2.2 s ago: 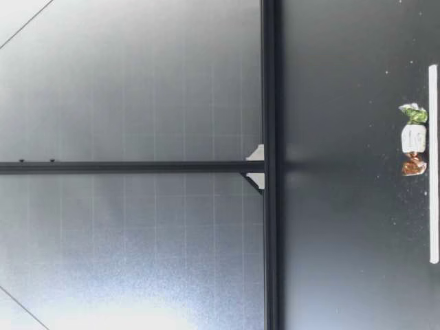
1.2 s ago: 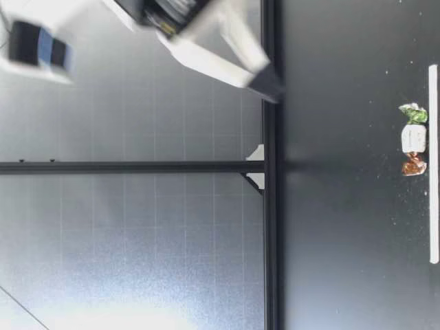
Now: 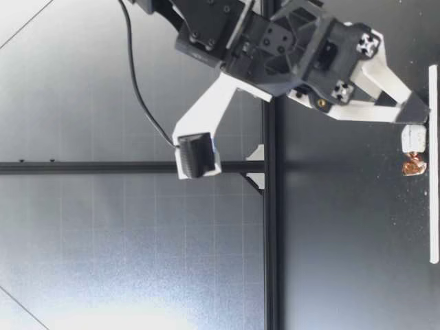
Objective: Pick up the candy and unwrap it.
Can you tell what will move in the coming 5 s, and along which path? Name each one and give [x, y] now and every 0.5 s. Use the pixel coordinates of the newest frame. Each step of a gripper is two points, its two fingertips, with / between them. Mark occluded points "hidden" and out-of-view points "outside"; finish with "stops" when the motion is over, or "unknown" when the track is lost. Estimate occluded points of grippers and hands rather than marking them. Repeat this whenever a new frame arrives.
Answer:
wrapped candy: [414, 139] [392, 144] [364, 150] [295, 161] [226, 172] [171, 181] [173, 181] [171, 178] [172, 177] [170, 178] [168, 180]
robot's left gripper: outside outside outside [143, 318]/outside [160, 232]/[163, 246] [162, 213]/[163, 219] [171, 219]/[171, 219] [170, 228]/[170, 228] [170, 229]/[170, 229] [174, 213]/[174, 213] [169, 232]/[169, 232]
robot's right gripper: [406, 117]/[375, 107] [401, 105]/[393, 103] [340, 119]/[338, 119] [204, 133]/[204, 133] [164, 144]/[165, 143] [164, 144]/[165, 143] [173, 138]/[174, 138] [171, 121]/[171, 121] [175, 113]/[176, 113] [165, 132]/[166, 132] [167, 122]/[167, 121]

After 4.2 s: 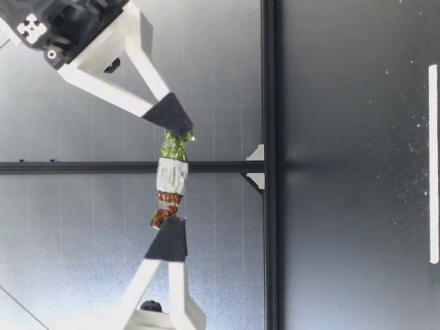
wrapped candy: [172, 177] [169, 179] [167, 181] [168, 181] [173, 178] [162, 178] [156, 179] [168, 181] [180, 184] stops
robot's left gripper: [170, 230]/[170, 230] [174, 214]/[174, 214] [173, 229]/[173, 229] [175, 224]/[175, 224] [172, 225]/[172, 225] [154, 219]/[154, 219] [146, 216]/[146, 216] [161, 218]/[161, 218] stops
robot's right gripper: [176, 113]/[177, 113] [165, 136]/[165, 136] [161, 126]/[162, 126] [154, 136]/[155, 136] [163, 122]/[174, 121] [79, 98]/[106, 108] [72, 113]/[59, 131] [123, 101]/[88, 121] [135, 115]/[86, 114] [177, 156]/[125, 150] [180, 163]/[128, 155]

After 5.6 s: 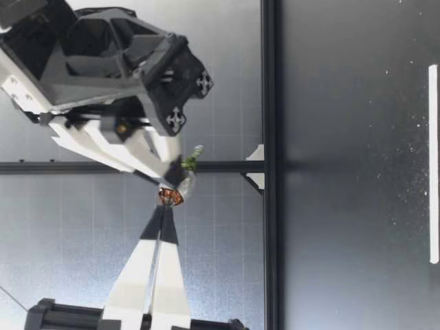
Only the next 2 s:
wrapped candy: [179, 184] [188, 190] [186, 192] [195, 194] [210, 195]
robot's left gripper: [158, 217]/[158, 217] [168, 226]/[168, 226] [183, 237]/[165, 235] [251, 257]/[226, 251] [203, 212]/[189, 213]
robot's right gripper: [171, 175]/[138, 169] [161, 178]/[161, 178] [155, 181]/[155, 181] [156, 185]/[156, 185] [174, 184]/[174, 184]

